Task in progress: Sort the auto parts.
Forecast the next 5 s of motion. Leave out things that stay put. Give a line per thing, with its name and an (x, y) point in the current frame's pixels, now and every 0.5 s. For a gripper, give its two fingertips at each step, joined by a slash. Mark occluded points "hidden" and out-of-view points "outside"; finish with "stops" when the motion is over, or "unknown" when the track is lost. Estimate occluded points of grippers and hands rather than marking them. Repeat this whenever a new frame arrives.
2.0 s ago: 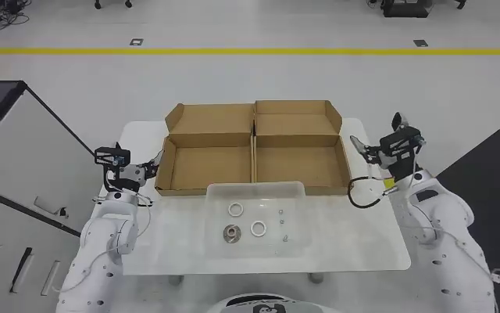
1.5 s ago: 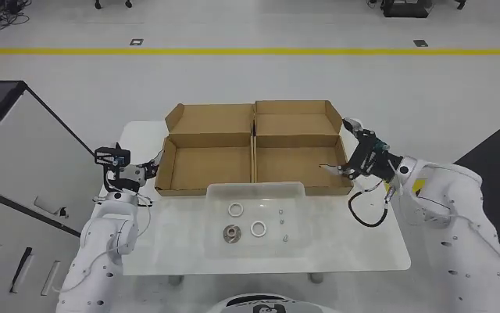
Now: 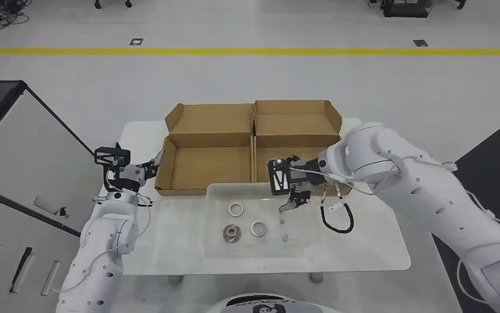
robot's right gripper: (281, 214)/(273, 162) (288, 225)/(278, 176) (287, 228)/(277, 179) (291, 236)/(284, 185) (289, 243)/(282, 196) (287, 238)/(283, 214) (286, 243)/(283, 220) (286, 243)/(282, 221) (287, 244)/(284, 224) (287, 244)/(285, 227) (284, 229)/(284, 228)

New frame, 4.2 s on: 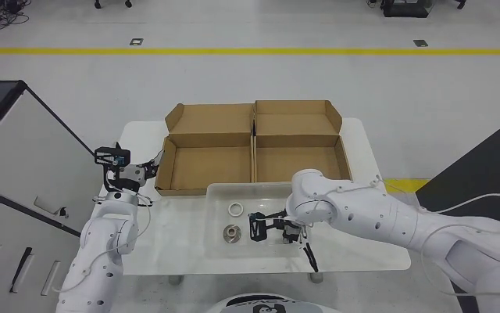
silver hex bolt: (285, 238) (284, 236) (281, 229) (278, 224) (279, 190) (284, 158) (295, 129) (303, 129) (366, 129) (340, 147) (374, 147)
robot's right gripper: (287, 244)/(285, 225) (286, 234)/(286, 233) (283, 224)/(283, 224) (282, 224)/(282, 224) (289, 184)/(289, 184) (283, 160)/(282, 160) (294, 124)/(294, 124) (297, 125)/(296, 125) (371, 130)/(370, 130) (310, 151)/(309, 151) (371, 148)/(369, 148)

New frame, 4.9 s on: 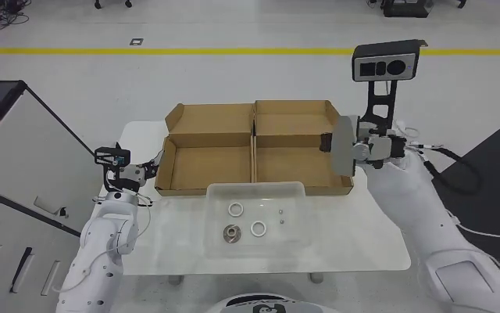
silver hex bolt: (361, 151) (427, 131) (366, 143) (331, 156) (356, 150) (376, 145) (373, 141) (370, 138) (357, 130) (336, 125) (323, 130)
robot's right gripper: (349, 152)/(348, 151) (412, 133)/(410, 133) (330, 147)/(328, 147) (324, 156)/(323, 156) (365, 147)/(364, 147) (365, 147)/(364, 147) (363, 145)/(361, 145) (365, 138)/(364, 138) (358, 130)/(357, 130) (333, 136)/(333, 136) (328, 138)/(328, 138)

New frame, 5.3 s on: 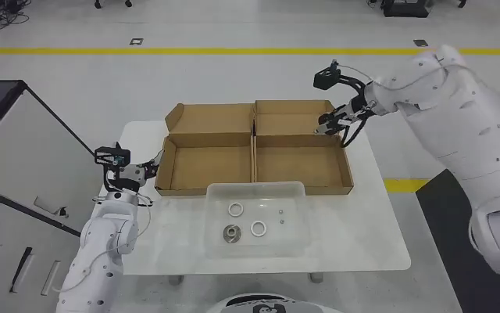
silver hex bolt: (316, 132) (316, 147) (318, 158) (321, 165) (322, 168) (322, 171) (322, 171) (322, 171) (322, 171) hidden hidden
robot's right gripper: (320, 131)/(320, 131) (315, 145)/(315, 145) (322, 159)/(322, 159) (326, 165)/(327, 165) (324, 169)/(325, 169) (314, 178)/(332, 167) (305, 171)/(334, 151) (297, 166)/(320, 138) (289, 186)/(305, 149) (287, 191)/(301, 150) (288, 224)/(289, 173)

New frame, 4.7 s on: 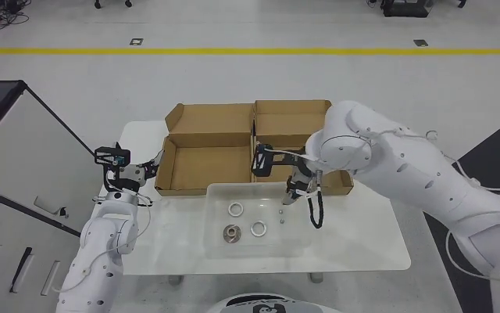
silver socket head bolt: (282, 221) (282, 221) hidden hidden hidden hidden hidden hidden hidden (275, 216) (272, 217)
robot's right gripper: (285, 208)/(293, 160) (291, 235)/(287, 184) (284, 246)/(281, 198) (281, 236)/(282, 210) (283, 235)/(285, 214) (283, 233)/(286, 214) (283, 231)/(286, 213) (284, 230)/(286, 215) (286, 222)/(286, 221) (281, 217)/(281, 217) (276, 215)/(276, 215)

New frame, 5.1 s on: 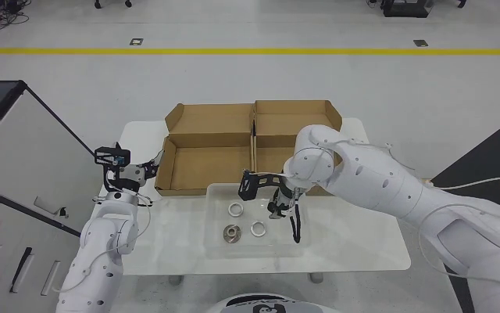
silver socket head bolt: (271, 217) (271, 217) (270, 217) (262, 204) (265, 185) (272, 164) (270, 162) (285, 152) (330, 126) (347, 113) (325, 121)
robot's right gripper: (276, 215)/(276, 215) (276, 215)/(276, 215) (276, 215)/(276, 215) (266, 205)/(266, 205) (268, 186)/(267, 186) (271, 167)/(270, 167) (267, 168)/(266, 168) (282, 160)/(281, 159) (331, 128)/(330, 128) (350, 118)/(349, 118) (307, 133)/(306, 132)

